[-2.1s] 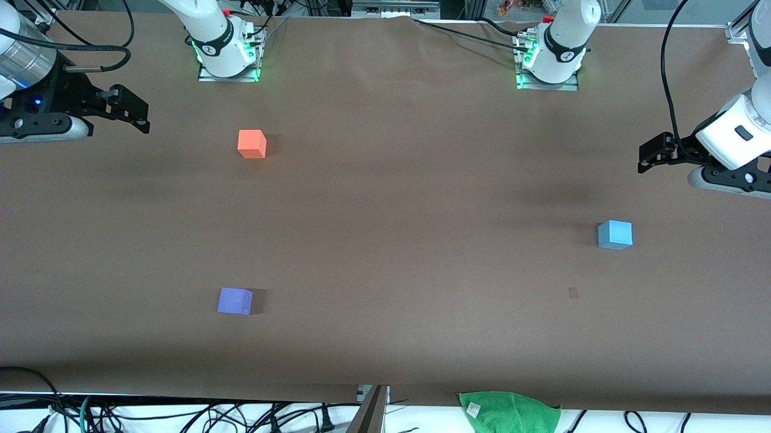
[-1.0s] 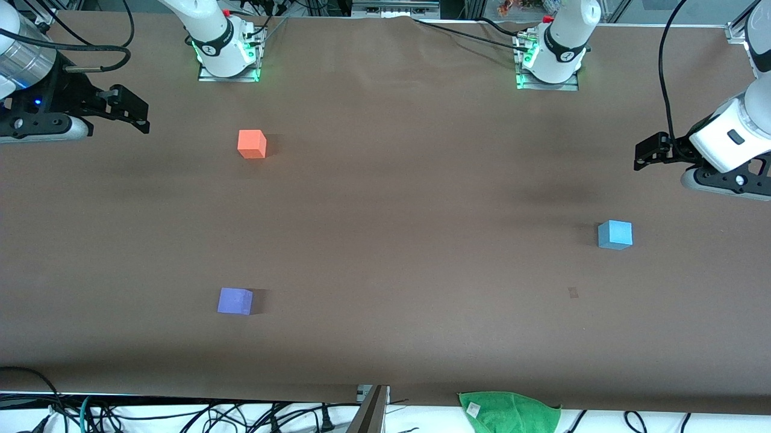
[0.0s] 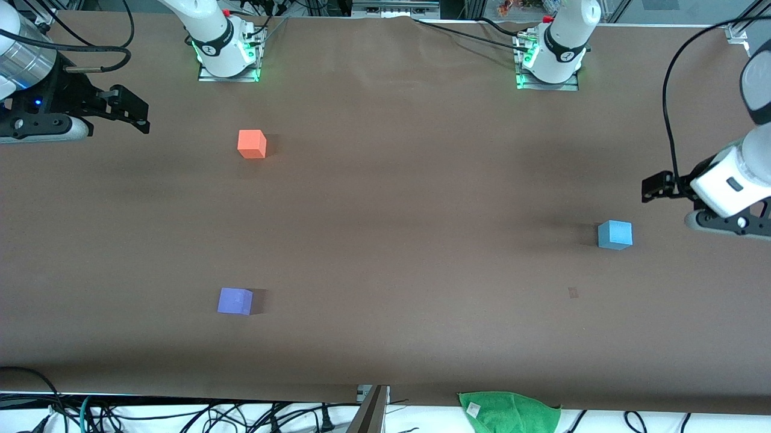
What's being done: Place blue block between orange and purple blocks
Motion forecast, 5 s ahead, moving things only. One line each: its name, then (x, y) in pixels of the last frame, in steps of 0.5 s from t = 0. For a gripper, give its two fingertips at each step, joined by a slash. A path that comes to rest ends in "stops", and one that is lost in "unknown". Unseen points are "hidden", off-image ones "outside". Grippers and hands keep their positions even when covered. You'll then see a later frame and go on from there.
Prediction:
robot's left gripper: (645, 199)/(693, 205) (622, 237)/(662, 243) (612, 233)/(648, 238) (599, 224)/(632, 232) (603, 228)/(636, 236) (600, 229)/(626, 235) (601, 233)/(620, 237) (545, 214)/(565, 224) (464, 204)/(484, 211) (415, 205)/(434, 208) (417, 208)/(438, 212)
robot's right gripper: (94, 132)/(146, 130) (94, 132)/(146, 130) (94, 132)/(146, 130) (94, 132)/(146, 129) (94, 132)/(146, 129) (94, 132)/(146, 129) (94, 132)/(146, 129) (91, 136)/(142, 134) (99, 150)/(148, 149) (104, 163)/(150, 164) (109, 167)/(154, 167)

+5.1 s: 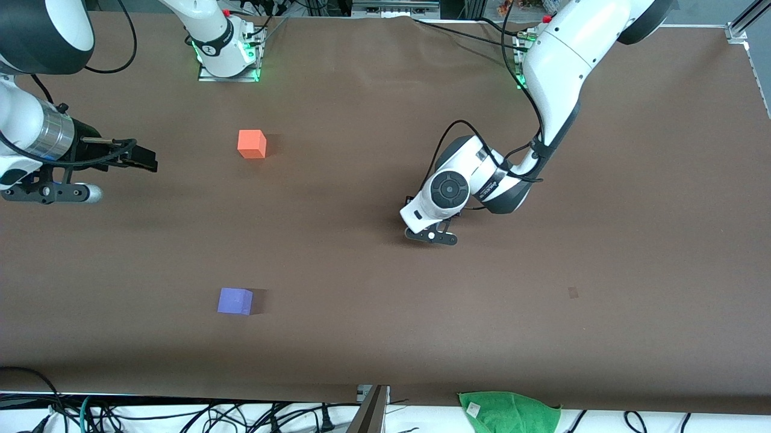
light blue block: hidden hidden hidden (430, 214) (430, 214) (430, 214) (430, 214) (429, 214) (424, 215) (399, 220) (313, 224)
robot's left gripper: (416, 207)/(441, 211) (414, 207)/(445, 212) (418, 199)/(452, 204) (494, 175)/(540, 174) (626, 195)/(674, 191) (641, 198)/(688, 195) (655, 197)/(704, 194) (658, 169)/(705, 170) stops
robot's right gripper: (109, 166)/(154, 167) (118, 168)/(163, 168) (152, 184)/(194, 181) (207, 195)/(249, 190) (317, 207)/(353, 210) (394, 199)/(426, 206) (411, 203)/(442, 210) (414, 209)/(444, 215) (420, 210)/(441, 214) (386, 221)/(406, 225) (297, 221)/(319, 221)

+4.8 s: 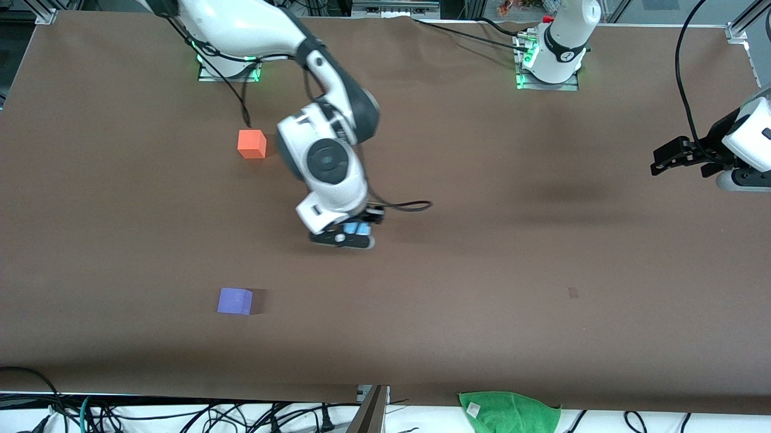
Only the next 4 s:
light blue block: (355, 225) (264, 224) (248, 218) stops
robot's right gripper: (343, 220)/(364, 223) (254, 218)/(274, 218) (235, 215)/(254, 217) (238, 212)/(258, 214) (222, 209)/(254, 213) (175, 192)/(212, 195) (118, 149)/(161, 151) (88, 131)/(134, 133) (75, 134)/(124, 136)

